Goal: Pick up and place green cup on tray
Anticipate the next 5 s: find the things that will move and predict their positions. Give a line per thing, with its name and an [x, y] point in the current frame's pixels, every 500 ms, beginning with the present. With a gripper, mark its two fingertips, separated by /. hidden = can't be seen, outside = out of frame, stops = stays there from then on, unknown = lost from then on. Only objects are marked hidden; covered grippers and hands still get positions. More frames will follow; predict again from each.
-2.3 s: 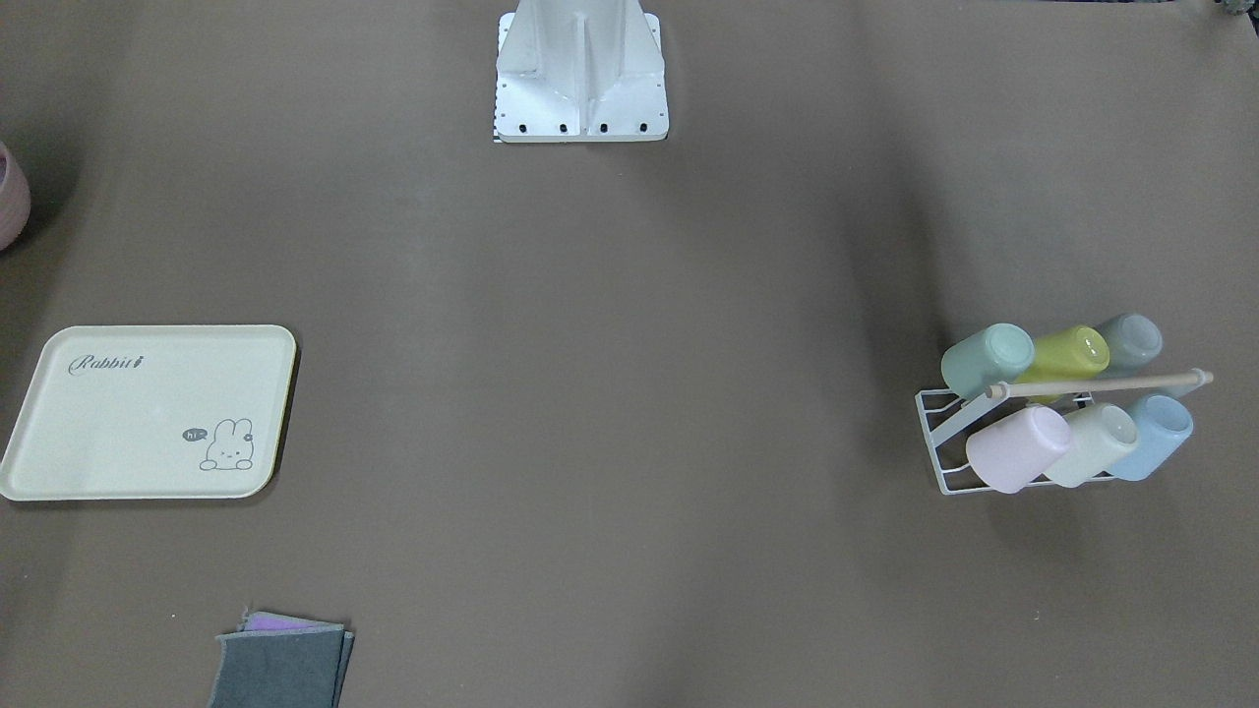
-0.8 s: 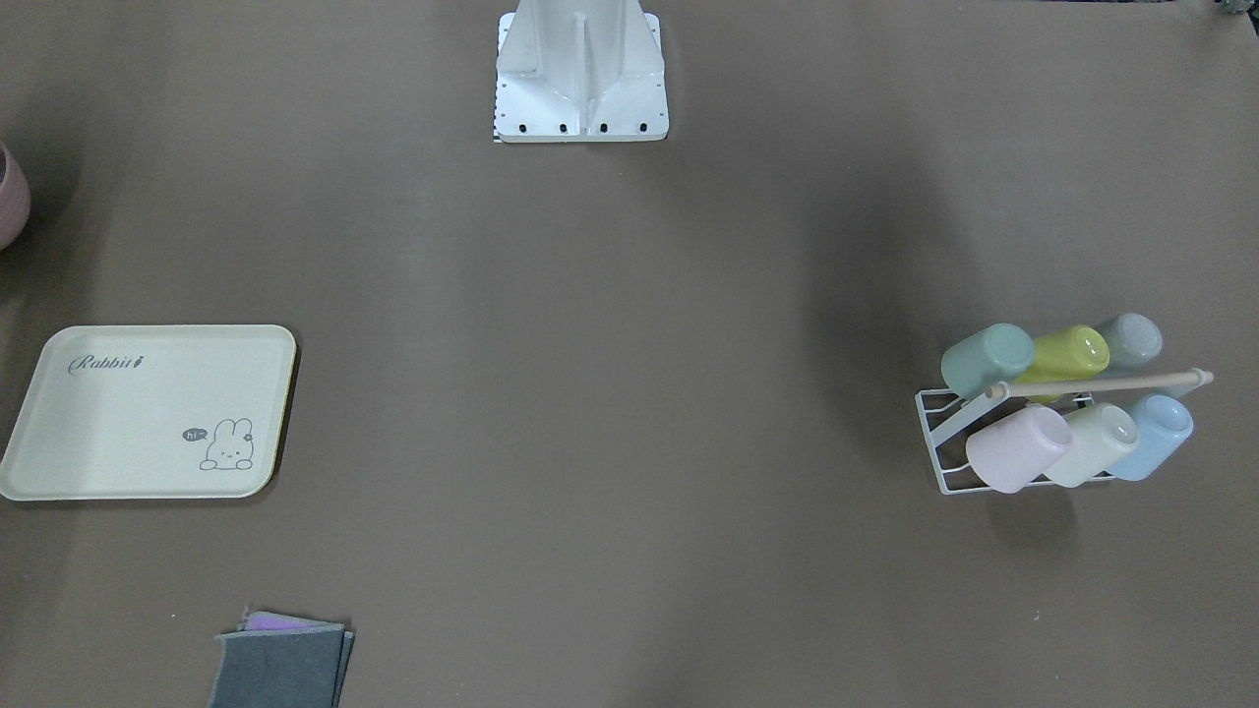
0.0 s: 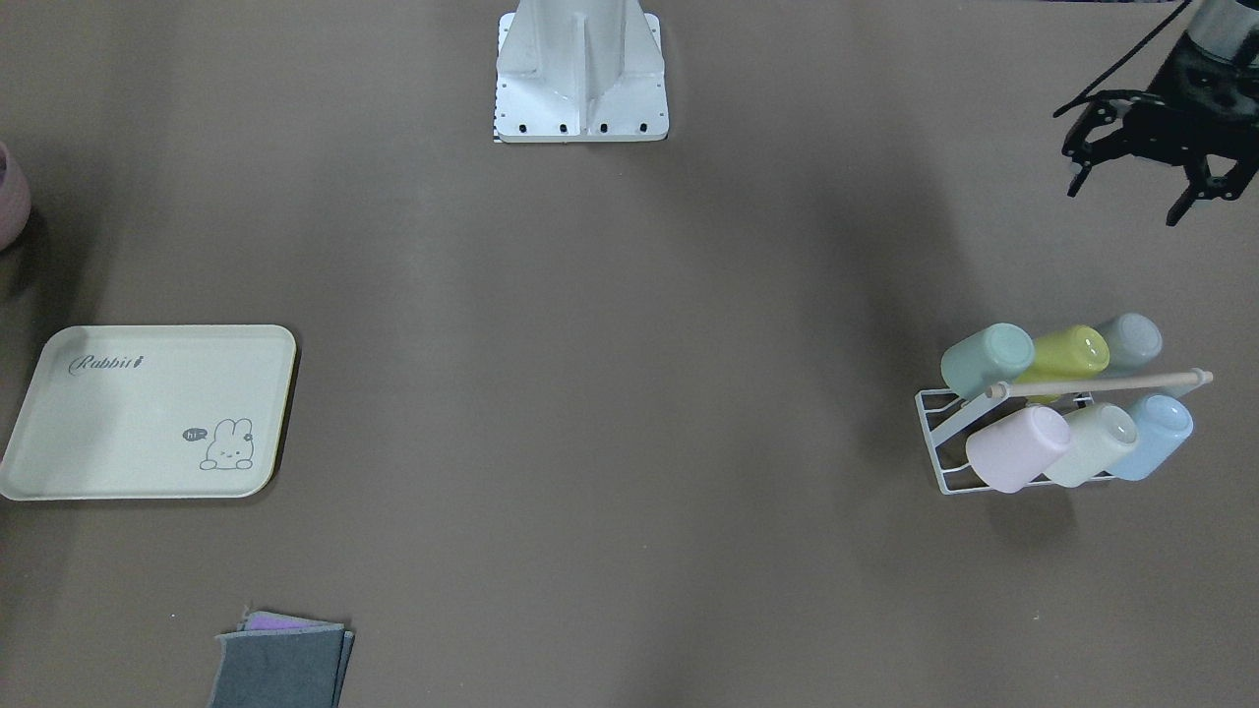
robot's left gripper: [1168, 219]/[1078, 193] [1098, 236]/[1047, 195] [953, 270]/[965, 243] [932, 296]/[971, 275] [940, 313]/[991, 291] [940, 326]/[995, 303] [951, 342]/[1006, 317] [976, 354]/[1030, 326] [960, 376]/[1013, 347] [968, 381]/[1022, 352] [975, 384]/[1026, 355]
robot's right gripper: outside [17, 403]/outside [41, 407]/outside [51, 406]/outside [49, 405]/[9, 405] [49, 405]/[16, 405] [41, 406]/[27, 405] [38, 406]/[31, 406] [36, 401]/[30, 401] [19, 395]/[15, 395] [22, 387]/[19, 387]

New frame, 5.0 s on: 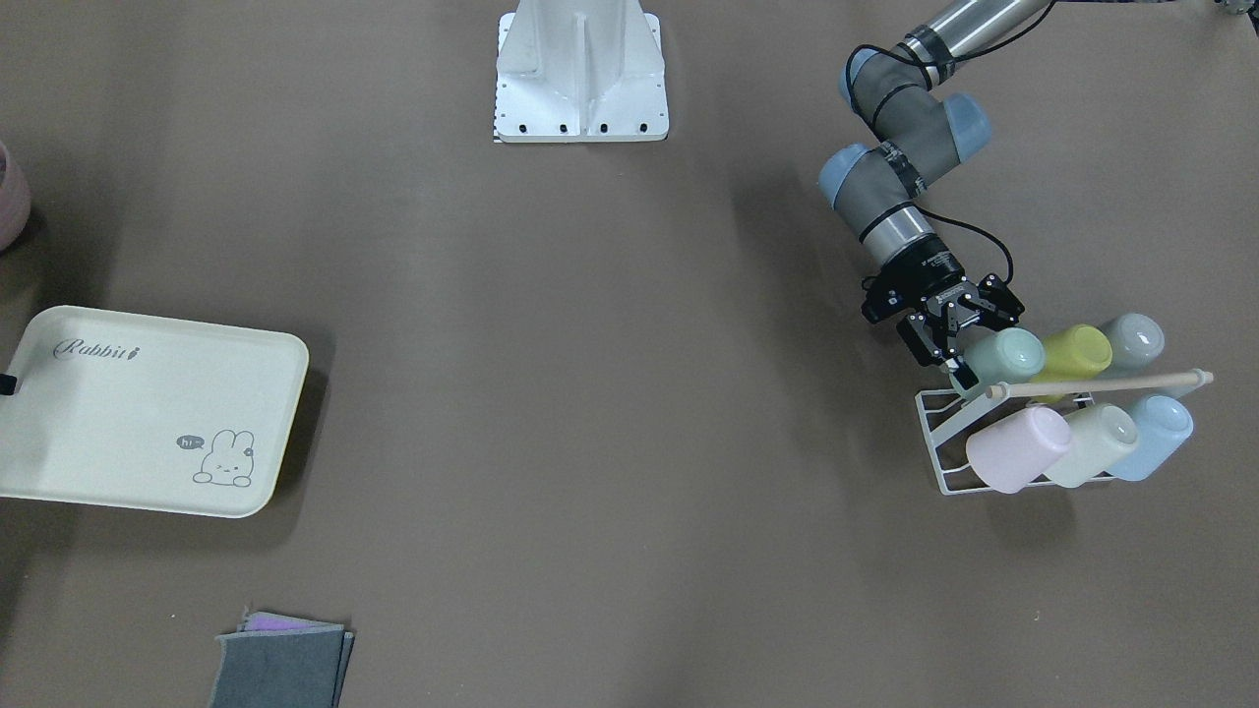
green cup: [999, 362] [1009, 344] [1018, 327] [1001, 321] [957, 326] [914, 332] [844, 321] [746, 293] [649, 265] [629, 278] [639, 305]
white rabbit tray: [146, 411] [216, 417] [287, 422] [379, 406] [491, 369] [603, 332] [660, 315] [658, 319] stops
robot's left gripper: [974, 384]/[1026, 354] [983, 384]/[1023, 361] [995, 355]/[1037, 335] [1009, 310]/[1056, 295] [1010, 283]/[1048, 286] [960, 321]/[961, 333] [833, 355]/[802, 349] [708, 344]/[675, 316] [637, 298]/[611, 259] [629, 290]/[605, 248] [650, 334]/[621, 294]
robot's right gripper: [21, 388]/[18, 388] [36, 381]/[33, 382] [130, 403]/[127, 403] [245, 401]/[242, 401] [401, 335]/[397, 336] [520, 304]/[517, 305] [543, 307]/[539, 308] [552, 312]/[516, 316] [528, 325]/[466, 334] [476, 337]/[414, 349] [399, 360]/[331, 379]

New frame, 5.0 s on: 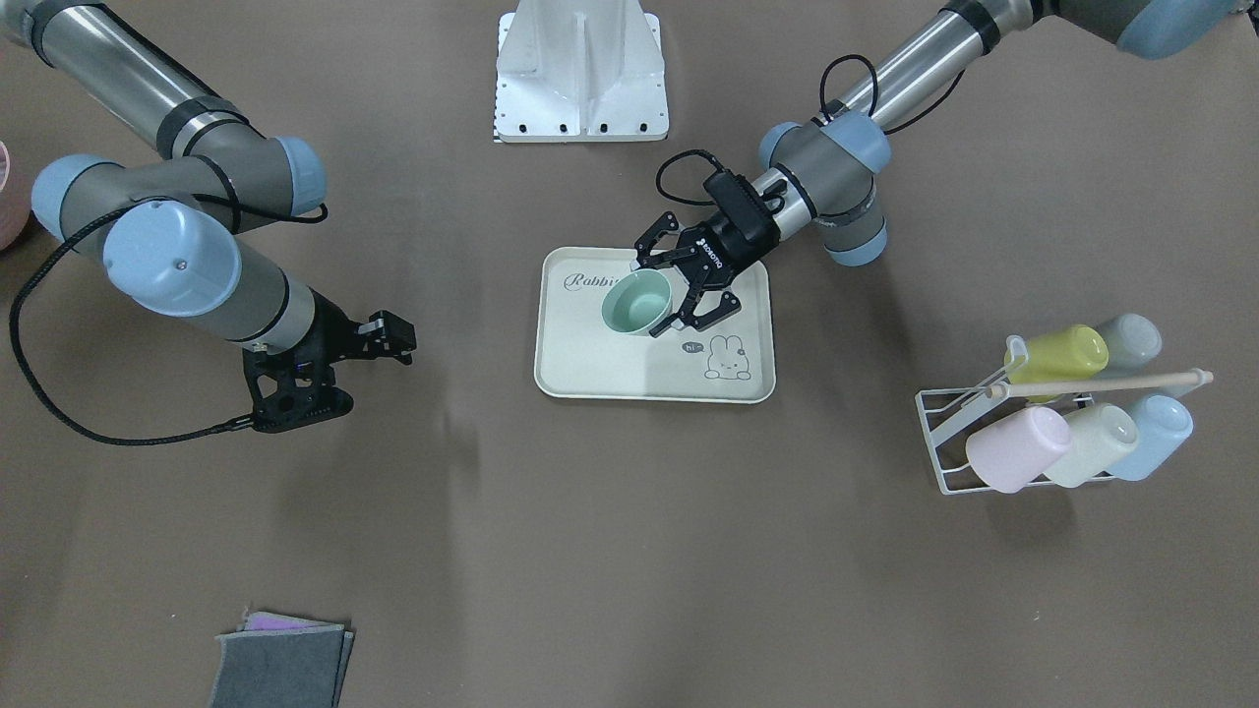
green cup: [639, 305] [632, 308] [625, 311] [621, 314] stops
robot's left gripper: [650, 332]/[621, 292] [648, 352]/[618, 314] [639, 344]/[610, 306] [632, 336]/[604, 298] [631, 335]/[602, 295] [638, 337]/[602, 288] [627, 329]/[581, 273] [764, 445]/[690, 403] [1141, 507]/[1033, 488] outside outside
robot's right gripper: [407, 358]/[339, 377] [271, 362]/[199, 376] [145, 328]/[70, 340] [4, 300]/outside outside outside outside stops

